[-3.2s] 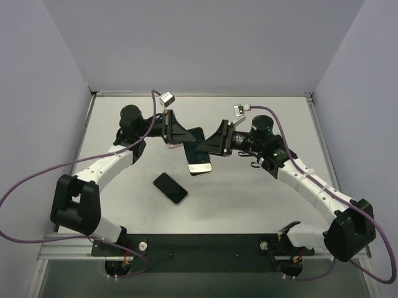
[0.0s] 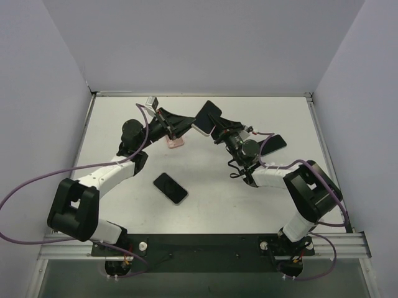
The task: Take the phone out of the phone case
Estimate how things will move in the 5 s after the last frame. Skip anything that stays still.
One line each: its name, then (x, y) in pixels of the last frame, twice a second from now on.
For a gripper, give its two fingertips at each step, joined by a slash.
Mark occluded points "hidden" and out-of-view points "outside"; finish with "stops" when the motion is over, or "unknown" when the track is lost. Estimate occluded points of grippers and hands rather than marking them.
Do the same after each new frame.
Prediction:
black phone in light case: (206, 118) (206, 117) (205, 117) (204, 116) (203, 115) (202, 114) (202, 114) (201, 113) (200, 112) (199, 111) (197, 110)
robot's left gripper: (196, 120)/(196, 118) (196, 113)/(195, 110) (195, 109)/(194, 107) (193, 102)/(191, 99) (192, 98)/(189, 95) (193, 108)/(188, 101) (194, 119)/(190, 110) (193, 121)/(192, 118) (191, 116)/(190, 114) (191, 113)/(189, 109) (188, 105)/(185, 102)
robot's right gripper: (208, 115)/(206, 116) (207, 111)/(205, 112) (205, 108)/(203, 109) (203, 101)/(201, 103) (202, 98)/(200, 99) (203, 106)/(202, 108) (203, 114)/(201, 116) (201, 115)/(200, 117) (200, 111)/(199, 113) (200, 108)/(199, 110) (198, 101)/(196, 102)

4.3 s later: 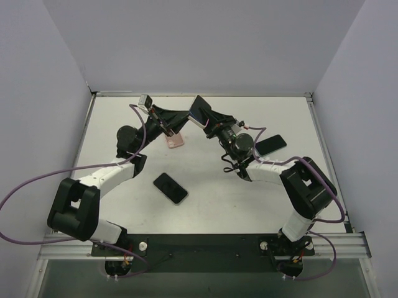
black phone in light case: (200, 112) (198, 110) (196, 109) (194, 107) (192, 105) (192, 106) (192, 108) (193, 109) (194, 110) (192, 111) (191, 112)
robot's left gripper: (191, 114)/(189, 111) (189, 109)/(186, 106) (187, 103)/(184, 100) (187, 102)/(184, 99) (182, 110)/(179, 107) (180, 115)/(178, 112) (181, 118)/(180, 115) (185, 118)/(185, 115) (184, 122)/(185, 120) (181, 127)/(182, 125) (182, 136)/(182, 136)
robot's right gripper: (200, 108)/(198, 110) (199, 104)/(197, 106) (198, 98)/(196, 100) (198, 96)/(196, 98) (193, 101)/(192, 103) (190, 103)/(189, 104) (191, 102)/(190, 104) (193, 102)/(192, 104) (193, 104)/(192, 105) stops

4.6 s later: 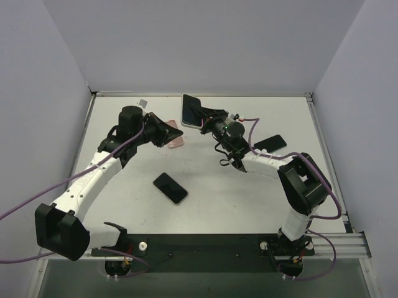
robot's left gripper: (182, 132)/(182, 132) (179, 134)/(179, 134) (173, 122)/(177, 116) (176, 126)/(181, 120) (177, 124)/(182, 119) (178, 125)/(183, 120) (179, 125)/(184, 121) (181, 127)/(185, 123) (183, 128)/(186, 124) (187, 127)/(190, 123) (192, 125)/(194, 122)
robot's right gripper: (191, 105)/(190, 107) (191, 105)/(190, 107) (191, 105)/(190, 107) (191, 105)/(190, 107) (191, 105)/(190, 107) (193, 106)/(192, 108) (194, 107)/(193, 108) (196, 108)/(195, 110) (195, 109)/(195, 111) (199, 108)/(198, 110) (199, 105)/(199, 107)

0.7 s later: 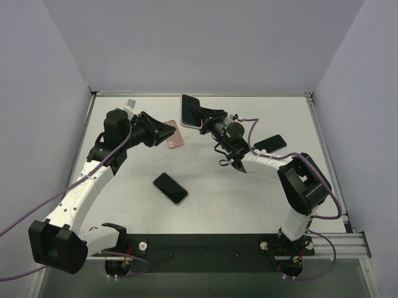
robot's left gripper: (173, 132)/(176, 128) (175, 122)/(179, 116) (176, 126)/(181, 120) (177, 124)/(183, 119) (178, 125)/(183, 120) (180, 126)/(184, 122) (182, 128)/(186, 124) (183, 127)/(187, 124) (189, 125)/(191, 122) stops
robot's right gripper: (191, 105)/(190, 107) (191, 105)/(190, 107) (191, 105)/(190, 107) (192, 105)/(191, 106) (193, 106)/(192, 108) (194, 108)/(194, 109) (196, 108)/(195, 110) (196, 109)/(195, 110) (200, 107)/(199, 108) stops

